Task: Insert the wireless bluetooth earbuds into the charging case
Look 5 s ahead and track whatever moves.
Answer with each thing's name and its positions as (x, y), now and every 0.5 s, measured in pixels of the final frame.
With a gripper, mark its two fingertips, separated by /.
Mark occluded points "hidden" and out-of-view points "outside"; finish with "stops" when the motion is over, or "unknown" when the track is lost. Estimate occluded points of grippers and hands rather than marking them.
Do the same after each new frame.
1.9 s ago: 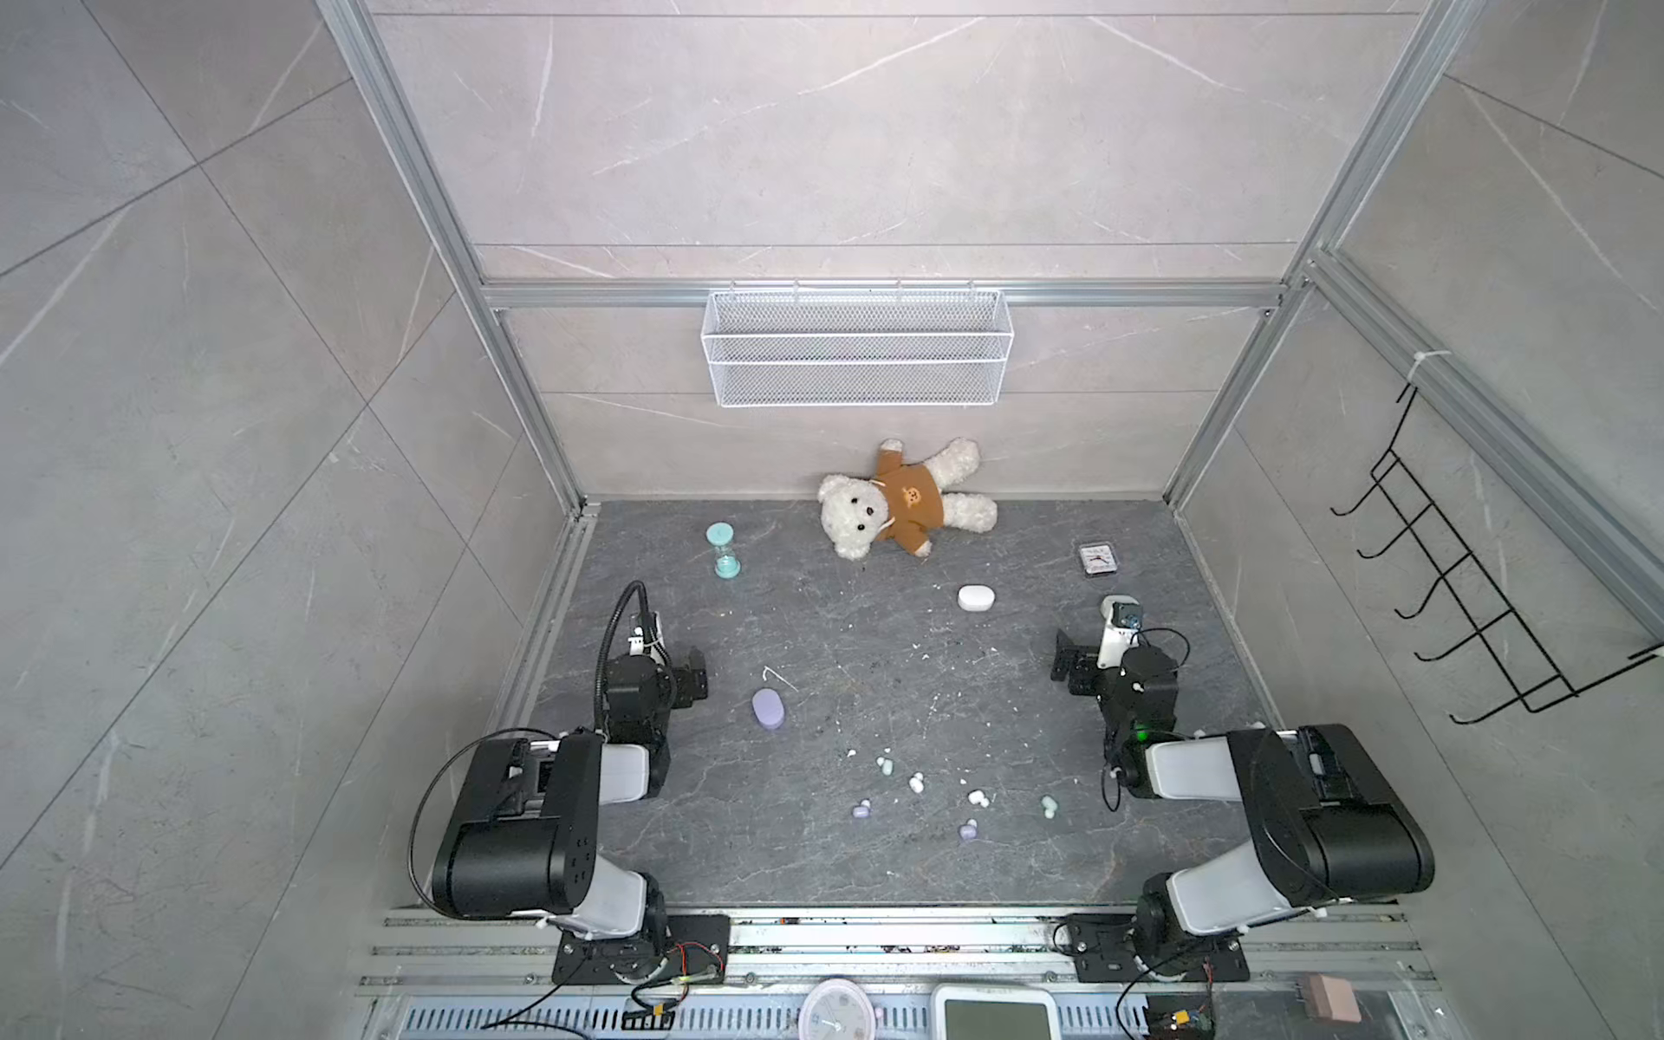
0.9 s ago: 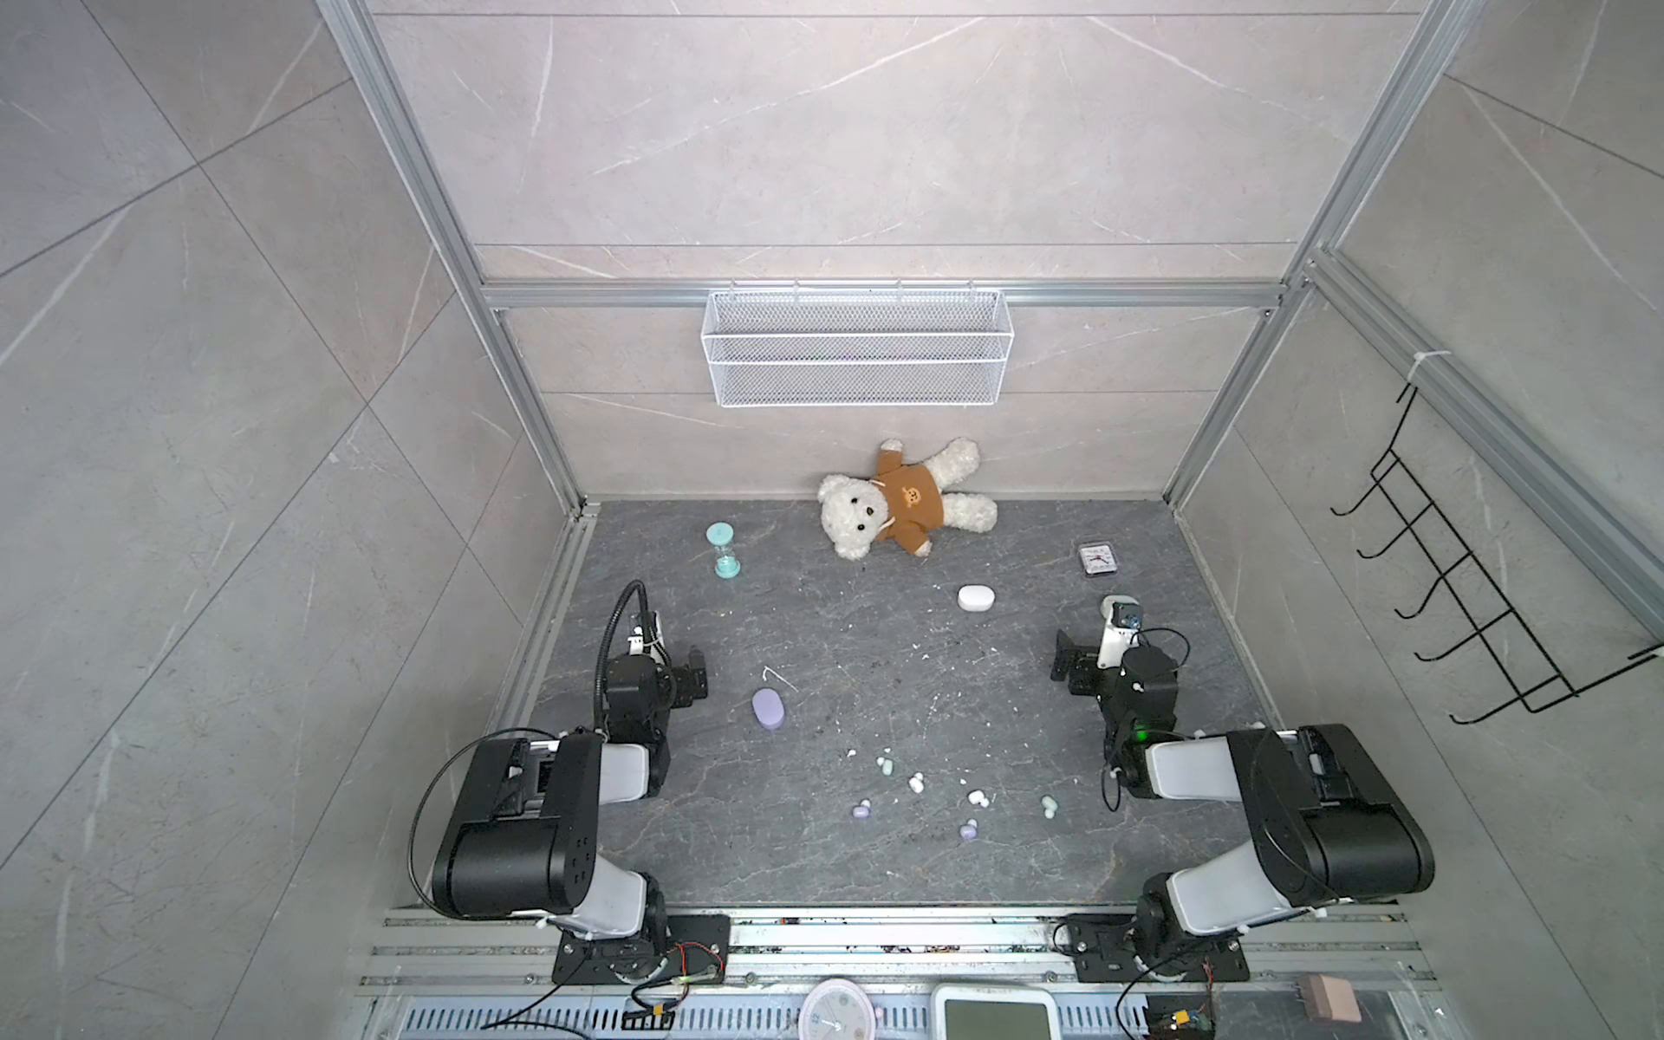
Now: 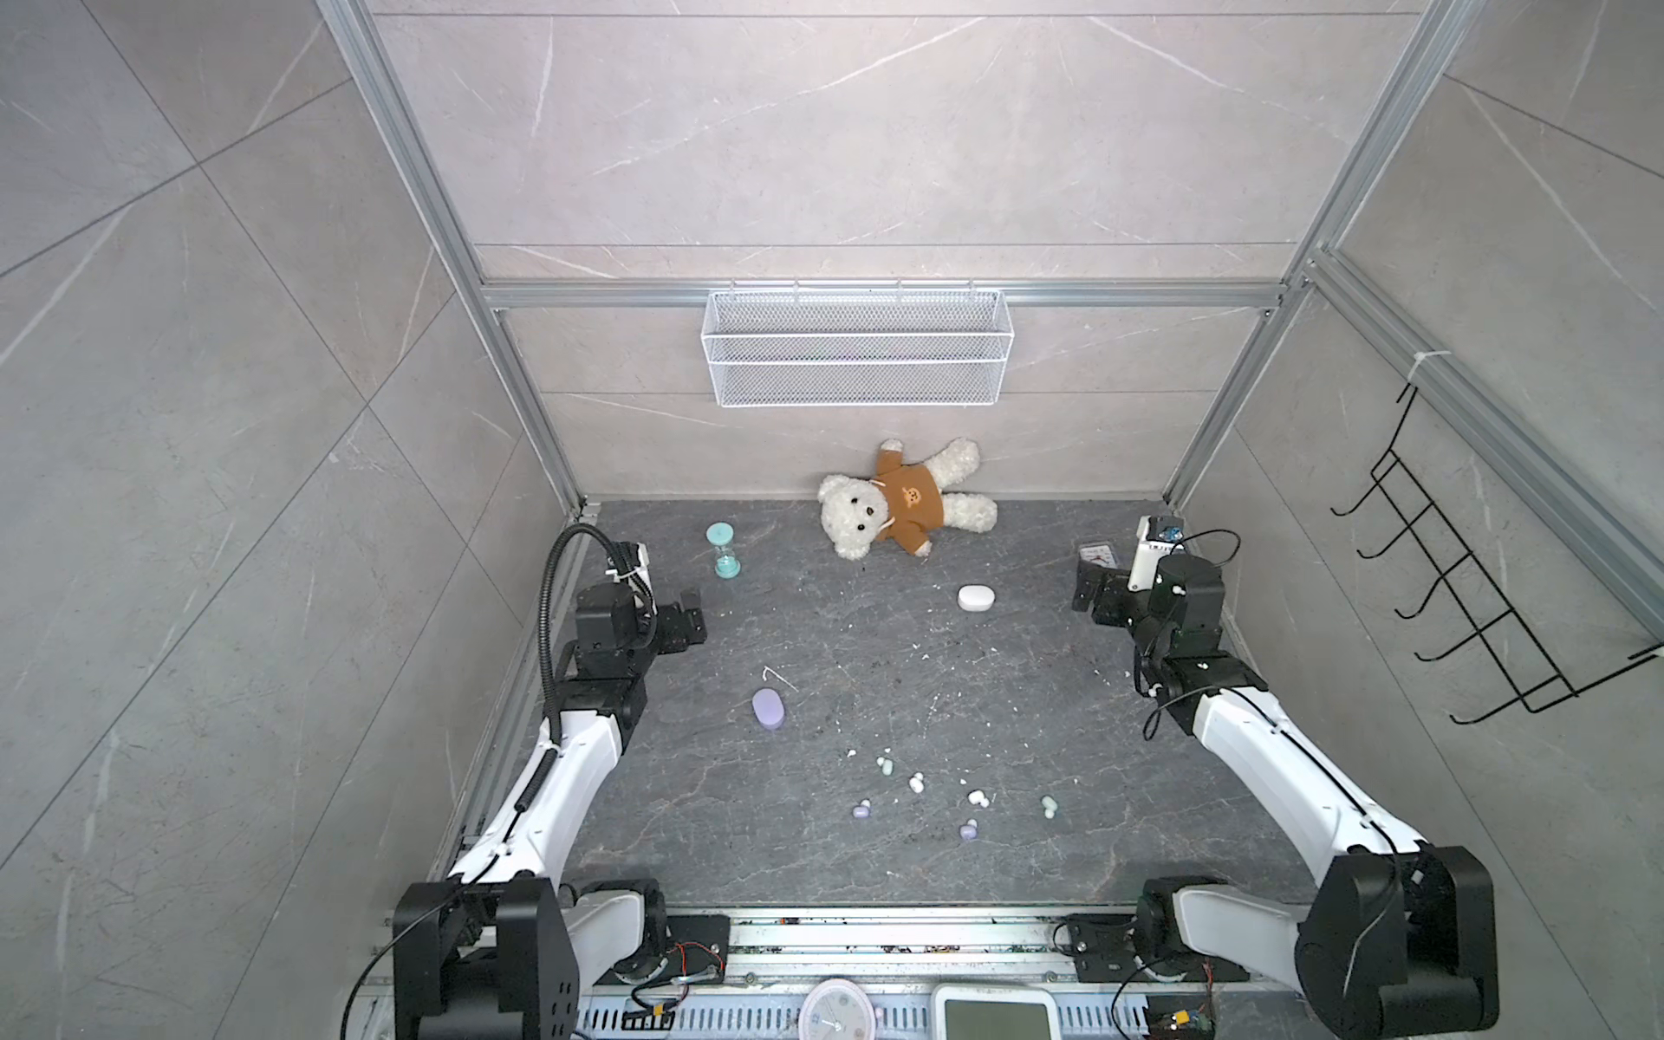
purple charging case: (767, 707) (768, 708) (769, 709) (775, 710) (789, 710) (803, 710) (808, 710) (834, 706) (849, 704) (862, 703) (874, 702)
left gripper: (705, 640)/(699, 616) (731, 668)/(738, 643) (757, 696)/(777, 670) (773, 712)/(806, 686) (776, 712)/(819, 686) (779, 712)/(832, 686) (780, 714)/(841, 691) (803, 711)/(861, 690) (805, 713)/(846, 690) (800, 716)/(822, 691) (796, 720)/(798, 692)
right gripper: (1074, 606)/(1079, 577) (1069, 623)/(1069, 594) (1064, 640)/(1059, 611) (1062, 651)/(1055, 622) (1066, 654)/(1059, 624) (1070, 657)/(1063, 626) (1073, 658)/(1065, 627) (1078, 658)/(1070, 627) (1023, 666)/(1020, 637) (952, 676)/(956, 650) (881, 686)/(892, 663)

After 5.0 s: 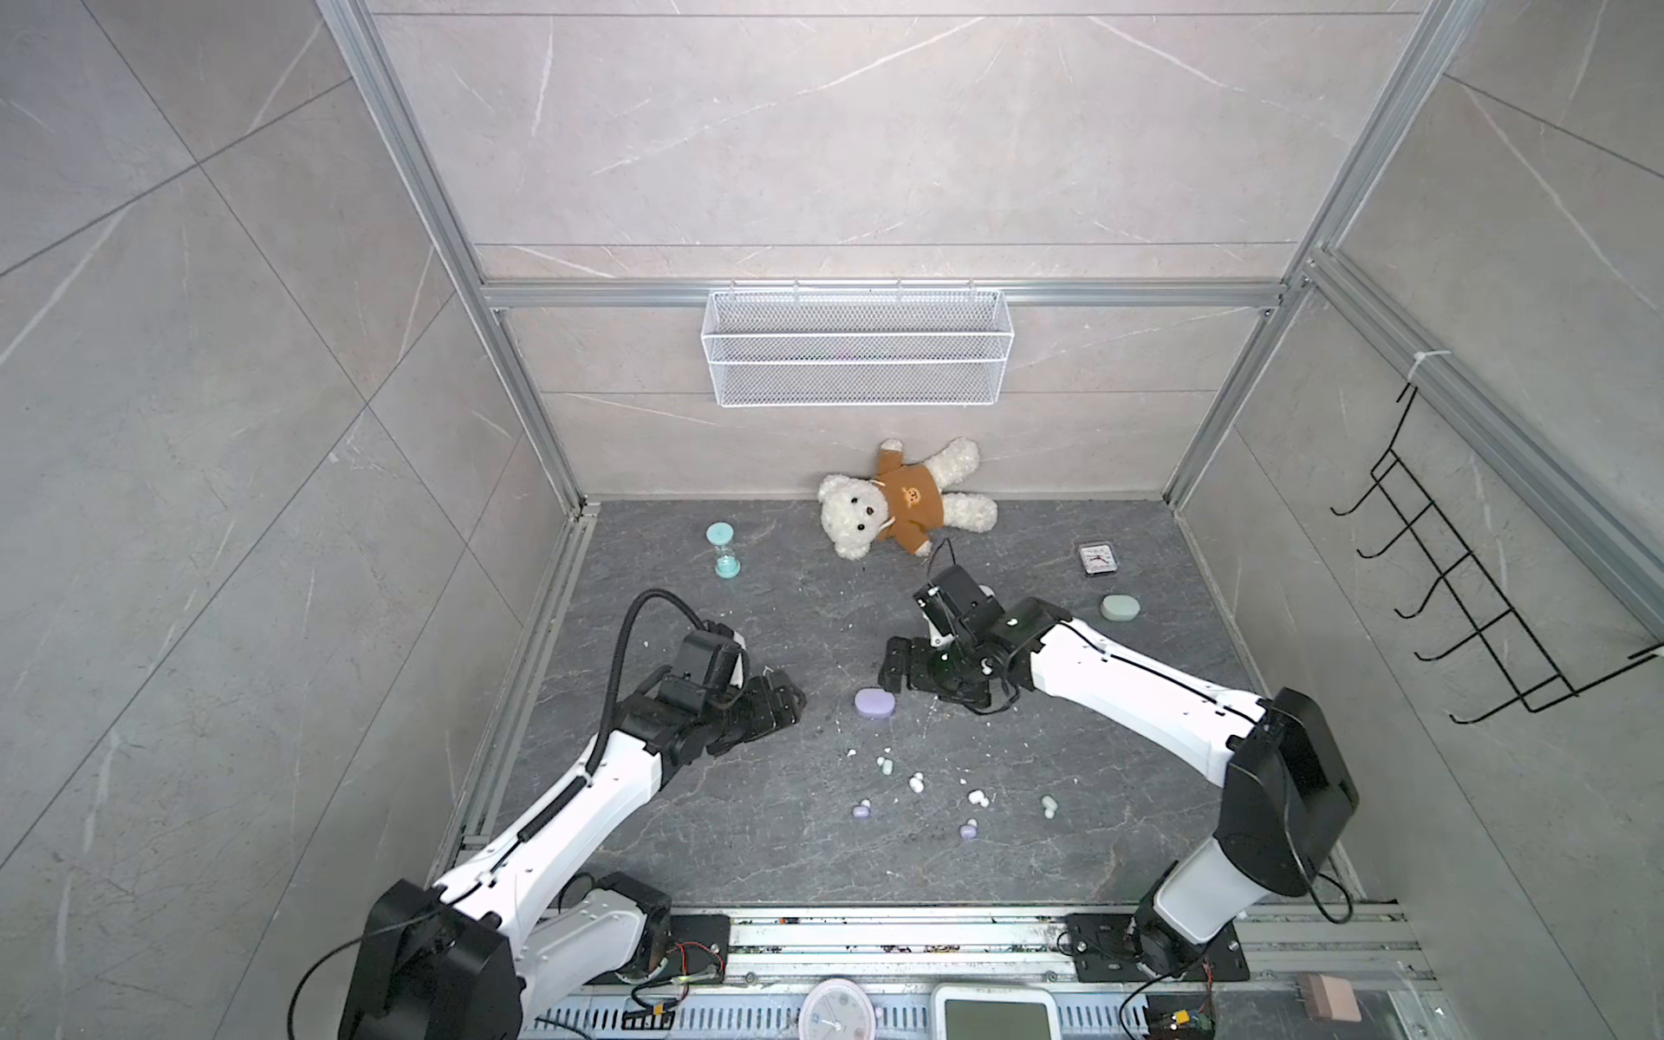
purple charging case: (874, 702) (874, 702) (874, 702) (874, 702) (875, 699) (895, 683) (912, 674) (920, 675) stops
left gripper: (796, 720)/(798, 692) (778, 716)/(788, 690) (772, 715)/(785, 689) (770, 715)/(785, 689) (771, 713)/(785, 687) (797, 720)/(818, 688) (843, 725)/(855, 691) (891, 724)/(881, 694) (939, 723)/(907, 697) (948, 710)/(919, 683) (951, 705)/(925, 679)
right gripper: (881, 686)/(892, 663) (854, 694)/(903, 692) (841, 698)/(906, 702) (850, 703)/(900, 704) (854, 701)/(899, 701) (876, 685)/(917, 685) (894, 675)/(933, 675) (902, 674)/(941, 674) stops

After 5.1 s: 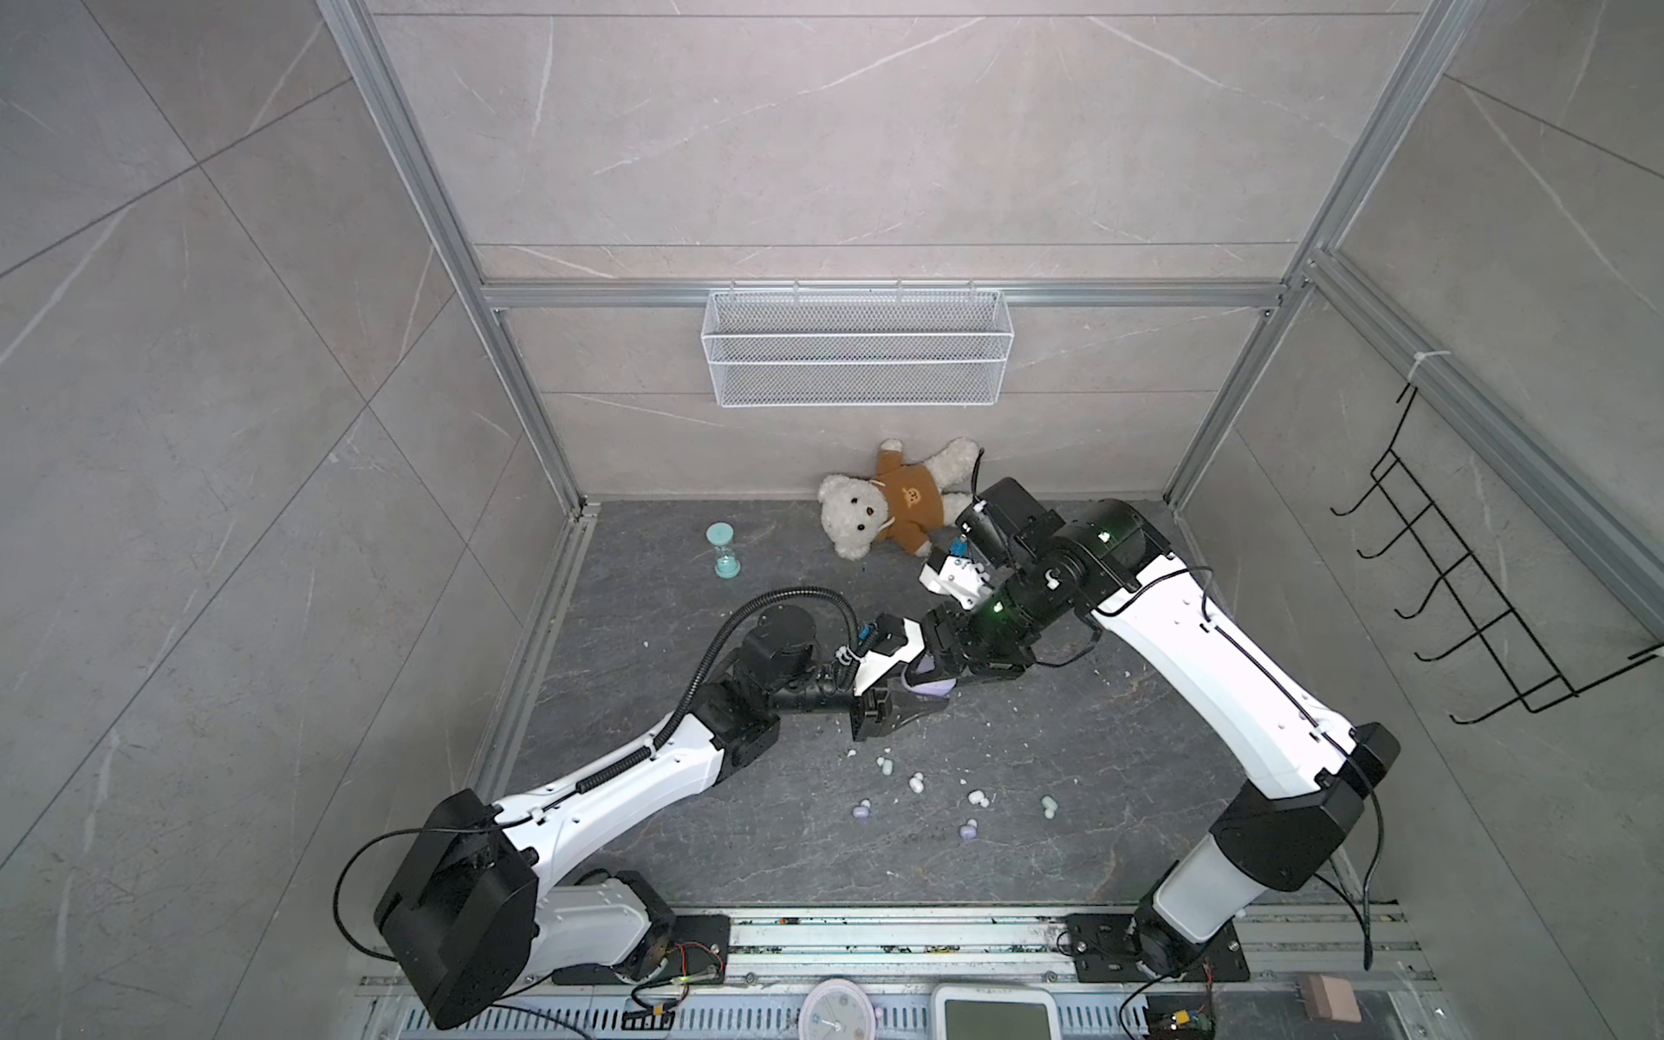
right gripper: (913, 676)/(952, 676) (915, 676)/(954, 676) (917, 670)/(965, 672) (947, 645)/(978, 625) (960, 692)/(997, 645) (941, 711)/(982, 659) (938, 701)/(969, 666) (941, 687)/(959, 672) (939, 675)/(955, 665) (937, 664)/(953, 655) (946, 655)/(962, 647)

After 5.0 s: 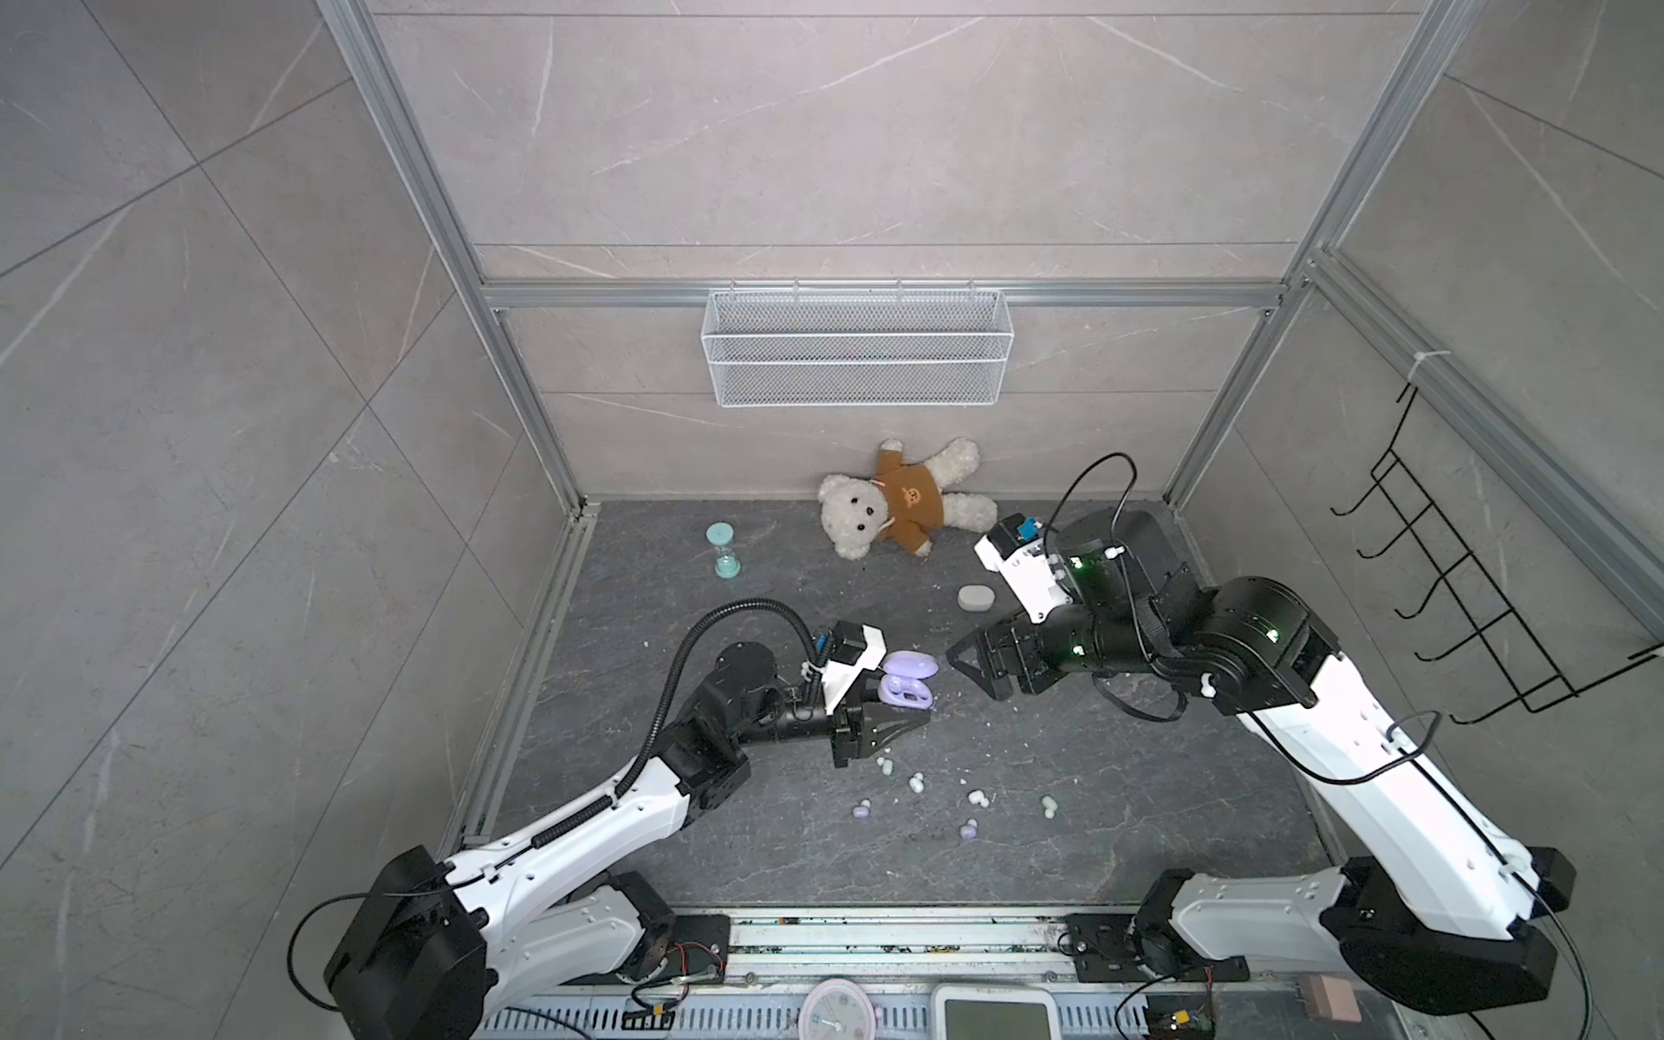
purple charging case: (907, 679) (889, 686) (871, 694) (861, 699) (857, 700) (853, 702) (851, 702) stops
left gripper: (931, 718)/(905, 692) (914, 725)/(886, 700) (896, 733)/(868, 709) (887, 737)/(859, 713) (883, 739)/(854, 716) (879, 741)/(851, 717) (877, 741)/(848, 718) stops
right gripper: (946, 655)/(962, 647) (944, 725)/(972, 726) (942, 794)/(982, 806) (934, 818)/(982, 836) (924, 811)/(973, 831) (912, 802)/(962, 821) (916, 813)/(961, 823) (905, 810)/(954, 812) (900, 814)/(950, 813) (898, 821)/(948, 820) (895, 828)/(947, 826)

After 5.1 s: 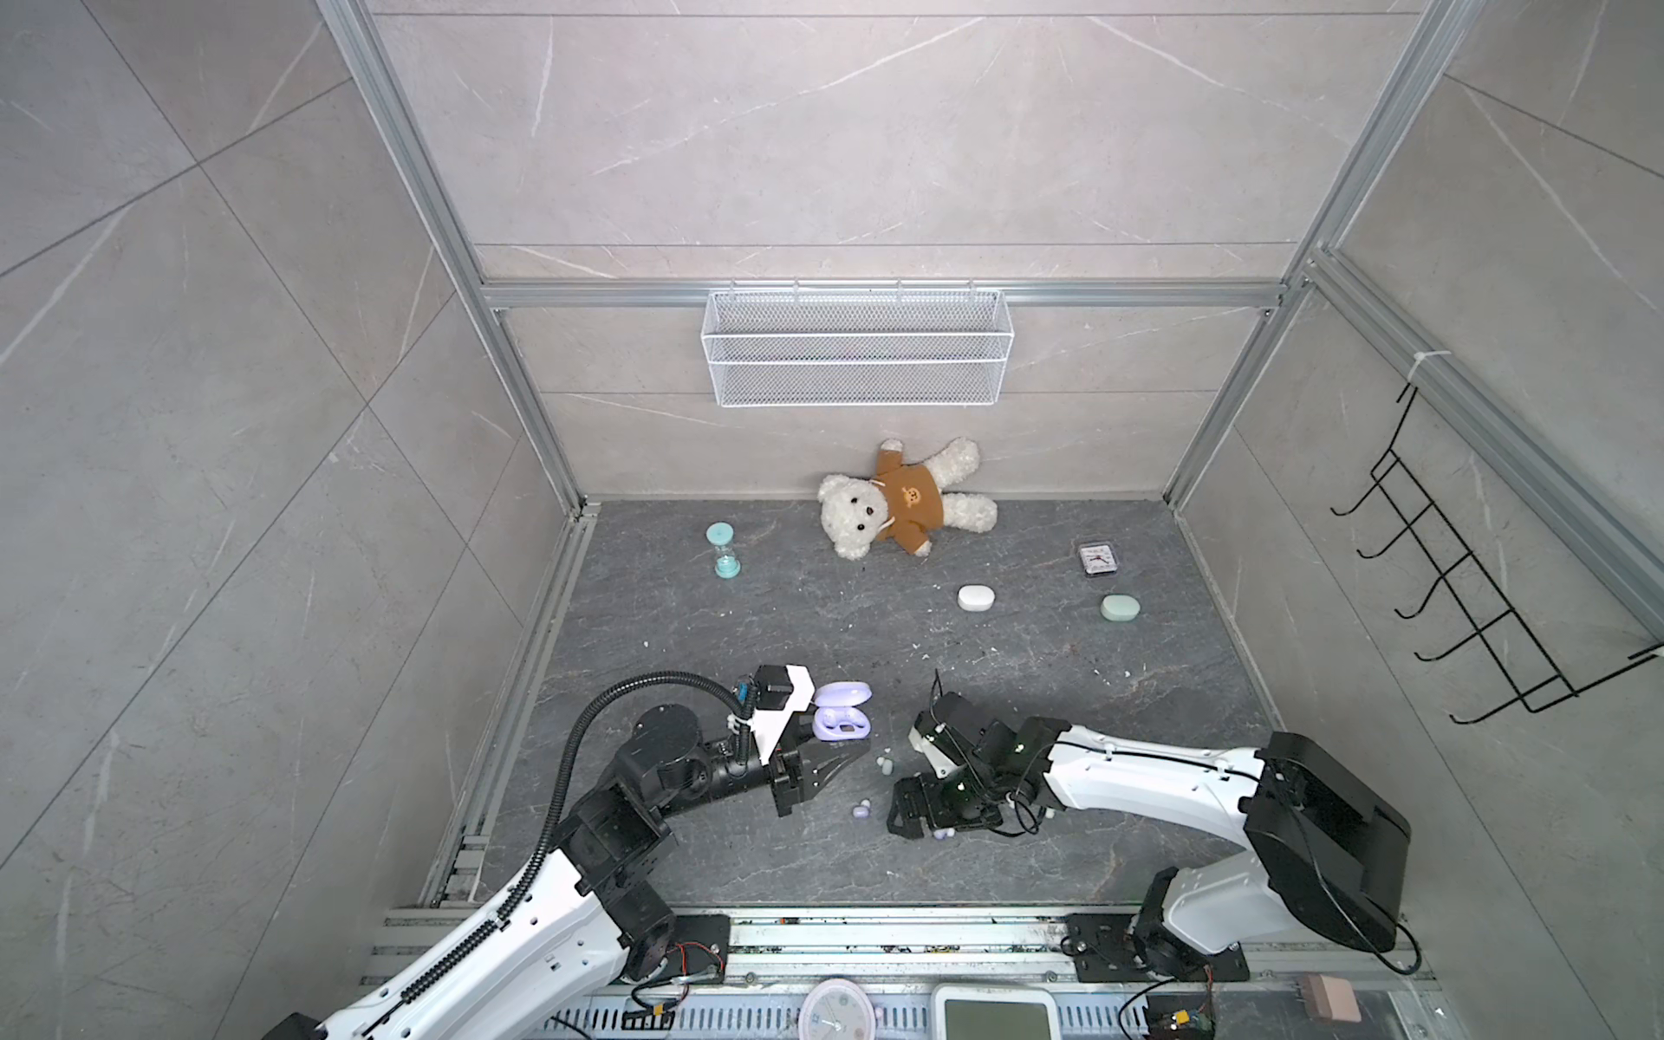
purple charging case: (840, 710) (840, 710) (840, 710) (840, 710) (840, 710) (839, 711) (837, 712) (835, 714) (830, 717) (816, 726) (801, 734)
purple earbud: (941, 829) (942, 833) (943, 839) (940, 842) (939, 840) (933, 842) (927, 845) (922, 849) (917, 853) hidden hidden
left gripper: (866, 749)/(837, 725) (866, 749)/(837, 725) (866, 749)/(837, 725) (866, 749)/(837, 725) (866, 749)/(837, 725) (865, 750)/(836, 725) (864, 751)/(835, 725) (861, 753)/(832, 727) (856, 756)/(828, 730) (837, 767)/(812, 741) (820, 777)/(796, 750)
right gripper: (894, 829)/(946, 827) (894, 834)/(946, 831) (893, 841)/(946, 839) (893, 839)/(946, 842) (894, 832)/(946, 840) (888, 837)/(939, 841) (883, 841)/(932, 842) (878, 851)/(927, 848) stops

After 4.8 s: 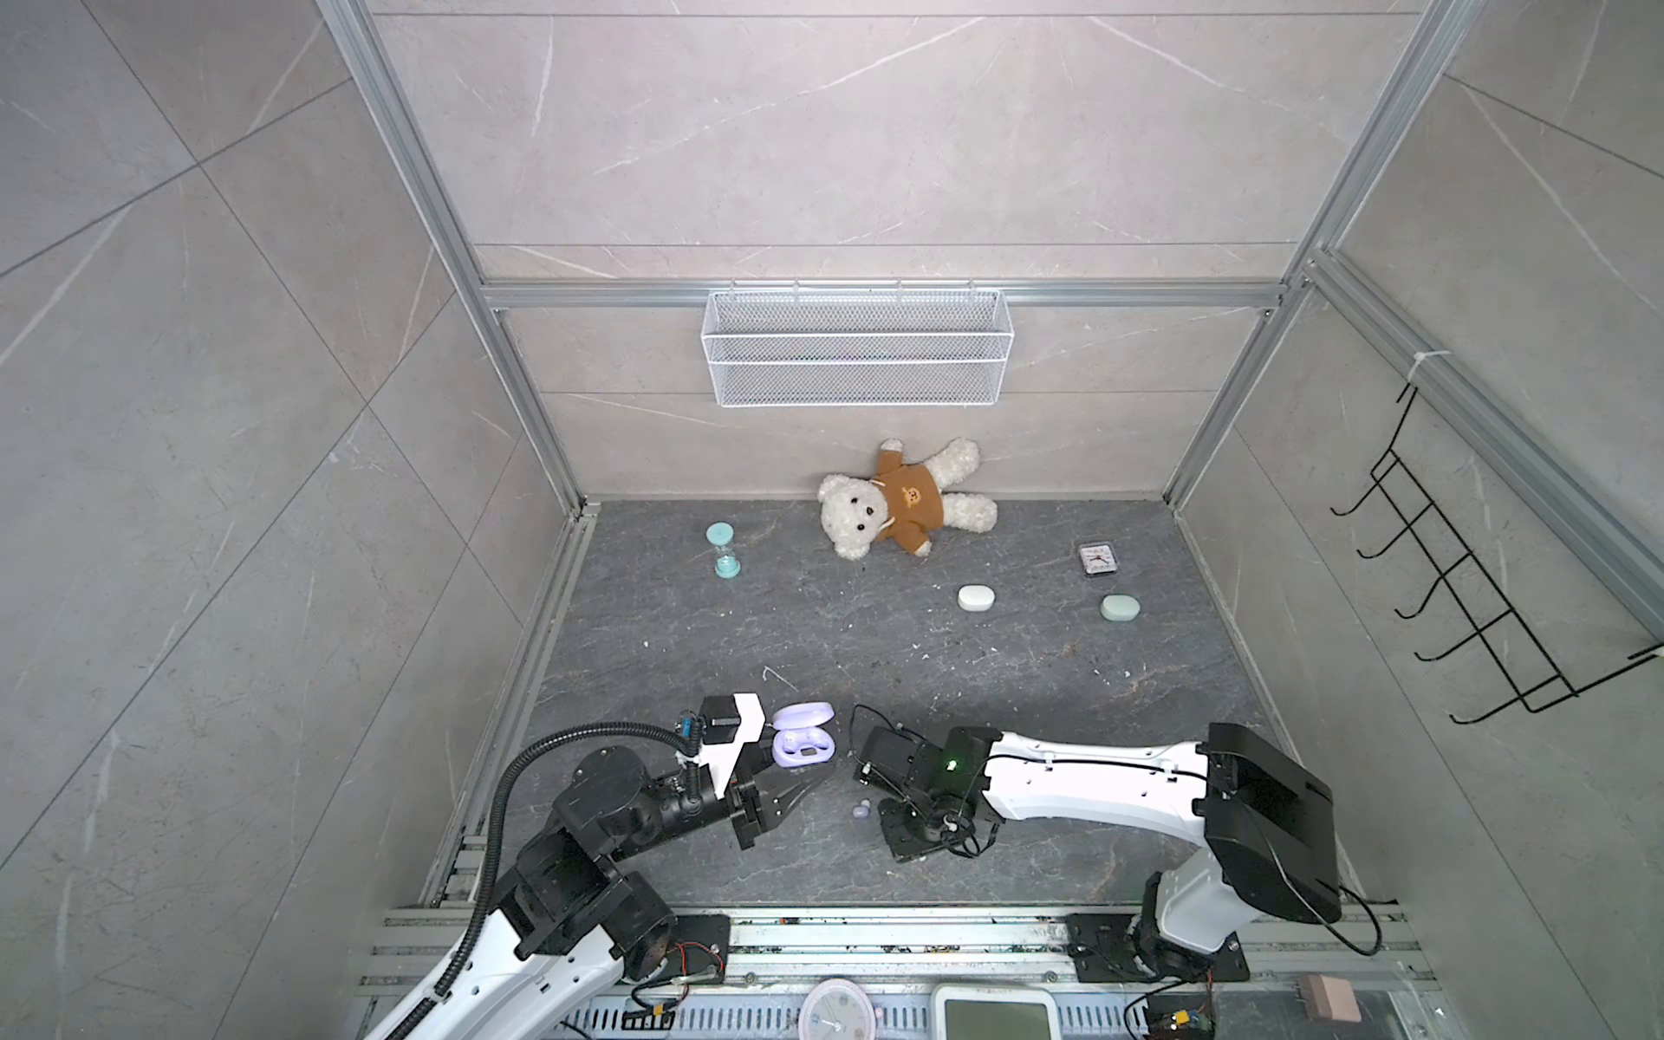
purple charging case: (803, 733) (798, 736) (798, 736) (798, 736) (798, 736) (821, 713) (873, 664) (919, 621) (931, 615) stops
purple earbud: hidden hidden hidden hidden hidden hidden hidden (993, 640) (979, 637) (961, 633) (951, 635)
left gripper: (822, 775)/(798, 749) (816, 780)/(793, 751) (816, 780)/(793, 751) (816, 779)/(793, 751) (816, 778)/(793, 751) (848, 752)/(820, 729) (901, 700)/(873, 679) (946, 658)/(917, 635) (957, 653)/(928, 628) stops
right gripper: (897, 855)/(918, 853) (894, 858)/(915, 853) (897, 860)/(913, 855) (898, 861)/(913, 857) (899, 861)/(913, 858) (922, 821)/(935, 821) (966, 732)/(972, 726) (983, 646)/(984, 636) (972, 627)/(973, 617) (956, 625)/(958, 615) (946, 626)/(948, 615)

